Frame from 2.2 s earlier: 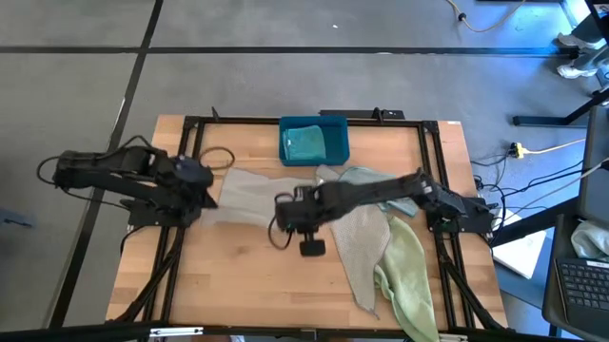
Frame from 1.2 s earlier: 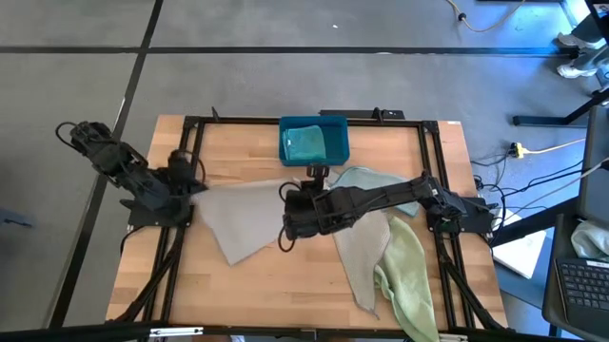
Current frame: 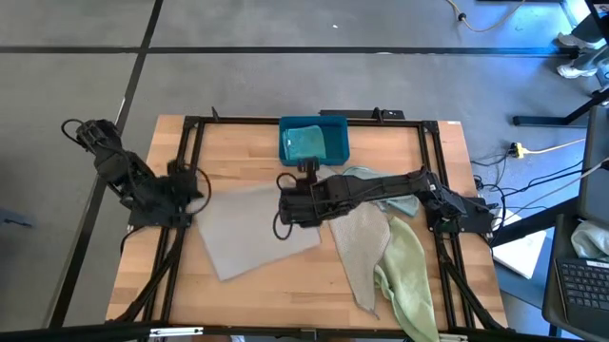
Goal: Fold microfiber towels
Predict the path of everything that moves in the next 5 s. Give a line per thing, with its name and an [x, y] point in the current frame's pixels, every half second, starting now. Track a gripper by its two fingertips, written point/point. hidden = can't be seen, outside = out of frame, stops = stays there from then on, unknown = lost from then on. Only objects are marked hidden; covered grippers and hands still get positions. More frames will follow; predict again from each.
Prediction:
light grey waffle towel: [255, 228] [257, 212] [259, 196] [248, 180] [234, 163] [255, 193] [259, 231] [262, 255] [264, 255] stops
robot's left gripper: [202, 196]/[202, 196] [197, 168]/[197, 168] [207, 194]/[207, 194] [206, 187]/[206, 187] [195, 148]/[195, 148] [221, 220]/[221, 220] [220, 266]/[220, 266] [223, 261]/[223, 261] [217, 253]/[217, 253] [207, 260]/[207, 260] [216, 253]/[216, 253]
robot's right gripper: [300, 183]/[300, 182] [294, 148]/[294, 147] [296, 168]/[296, 168] [299, 157]/[299, 157] [288, 128]/[289, 127] [307, 193]/[307, 192] [317, 254]/[316, 254] [315, 255]/[314, 254] [303, 232]/[303, 232] [307, 217]/[307, 217] [303, 216]/[303, 214]

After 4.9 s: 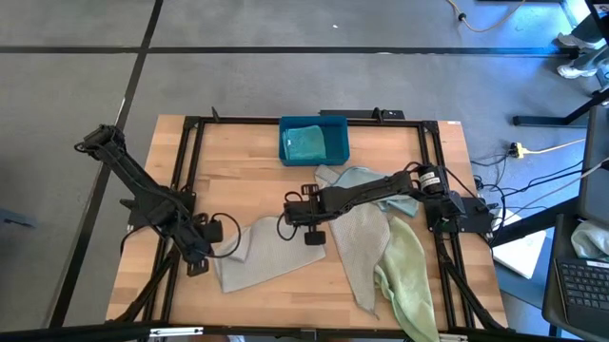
robot's left gripper: [213, 254]/[213, 254] [222, 251]/[222, 252] [230, 247]/[229, 259] [233, 248]/[232, 260] [228, 247]/[228, 257] [224, 252]/[225, 253] [217, 253]/[218, 253] [209, 256]/[209, 256] [205, 258]/[205, 259] [204, 252]/[209, 261] [232, 280]/[233, 289]
robot's right gripper: [305, 216]/[305, 215] [304, 212]/[304, 207] [311, 203]/[310, 191] [308, 196]/[307, 184] [307, 194]/[306, 182] [305, 192]/[305, 179] [303, 191]/[303, 178] [300, 192]/[300, 179] [299, 192]/[299, 179] [298, 192]/[298, 179] [297, 202]/[295, 190]

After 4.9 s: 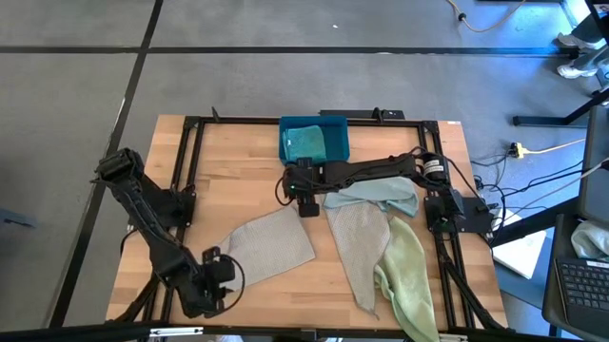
light grey waffle towel: [260, 249] [260, 249] [260, 249] [260, 249] [260, 249] [259, 247] [258, 246] [254, 234] [259, 233] [266, 234] [271, 235]
robot's left gripper: [232, 281]/[233, 291] [230, 280]/[230, 290] [224, 288]/[223, 298] [223, 285]/[222, 295] [222, 288]/[221, 298] [220, 286]/[219, 296] [216, 287]/[216, 290] [207, 272]/[207, 272] [209, 246]/[209, 246] [231, 248]/[231, 248] [247, 239]/[247, 239]
robot's right gripper: [297, 196]/[296, 183] [305, 240]/[299, 228] [311, 266]/[306, 256] [312, 260]/[308, 250] [310, 257]/[308, 251] [310, 257]/[308, 252] [309, 255]/[309, 254] [304, 244]/[303, 244] [296, 207]/[296, 206] [301, 202]/[301, 202] [296, 205]/[296, 204]

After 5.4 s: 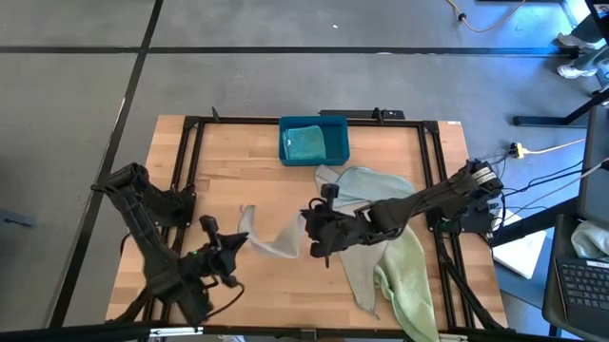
light grey waffle towel: [274, 236] [273, 226] [274, 219] [277, 222] stops
robot's left gripper: [249, 232]/[249, 232] [259, 209]/[259, 209] [266, 208]/[266, 208] [271, 214]/[271, 214] [275, 215]/[275, 215] [276, 219]/[276, 219] [280, 220]/[280, 220] stops
robot's right gripper: [301, 213]/[301, 212] [283, 225]/[283, 224] [276, 216]/[275, 215] [279, 209]/[279, 208] [278, 214]/[278, 213] [277, 212]/[277, 212] [276, 217]/[276, 216] [277, 220]/[277, 219] [277, 222]/[277, 221] [275, 226]/[275, 225] [275, 229]/[275, 228]

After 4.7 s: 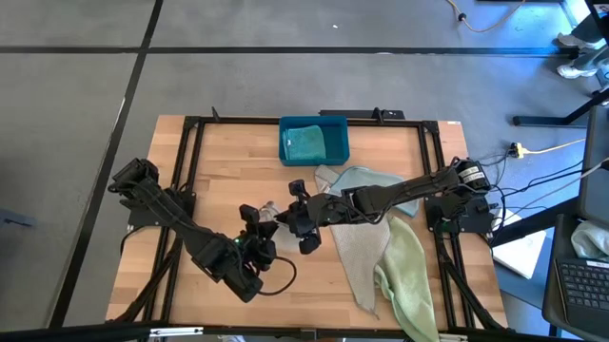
light grey waffle towel: [279, 226] [279, 226] [279, 228] [282, 234] [283, 238] [283, 241] [284, 243] [283, 241] [273, 229] [265, 233] [260, 220]
robot's left gripper: [280, 216]/[281, 217] [280, 217]/[280, 217] [281, 218]/[281, 218] [283, 224]/[283, 224] [284, 224]/[284, 226] [284, 225]/[284, 226] [283, 227]/[283, 228] [283, 227]/[283, 227] [268, 218]/[268, 218] [248, 219]/[248, 219] [235, 194]/[235, 194]
robot's right gripper: [275, 228]/[275, 227] [275, 229]/[275, 228] [275, 231]/[275, 230] [277, 237]/[277, 236] [277, 239]/[277, 237] [279, 246]/[276, 235] [281, 247]/[277, 236] [279, 245]/[277, 238] [283, 241]/[283, 241] [287, 214]/[287, 213] [293, 179]/[293, 178]

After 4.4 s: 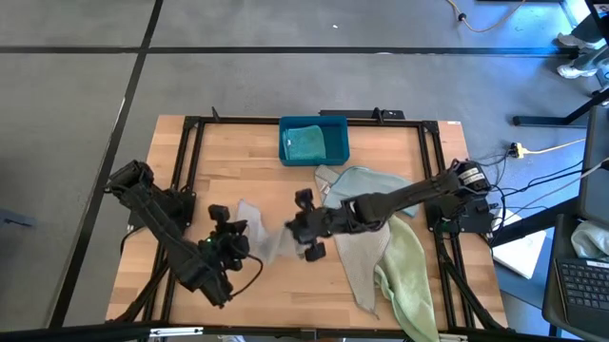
light grey waffle towel: [266, 236] [261, 223] [255, 210] [254, 247] [257, 259] [257, 266] [257, 271] stops
robot's left gripper: [247, 221]/[247, 221] [239, 195]/[239, 195] [226, 211]/[226, 211] [218, 274]/[218, 274] [216, 293]/[215, 293] [215, 298]/[214, 305] [220, 294]/[218, 300] [219, 303]/[218, 307] [204, 311]/[203, 312] [211, 319]/[204, 329] [218, 314]/[211, 325]
robot's right gripper: [284, 225]/[284, 224] [292, 181]/[292, 181] [292, 194]/[292, 194] [313, 261]/[313, 260] [317, 270]/[316, 267] [319, 271]/[318, 264] [297, 273]/[295, 266] [274, 303]/[272, 294] [277, 288]/[277, 279] [278, 288]/[279, 279] [280, 293]/[282, 284]

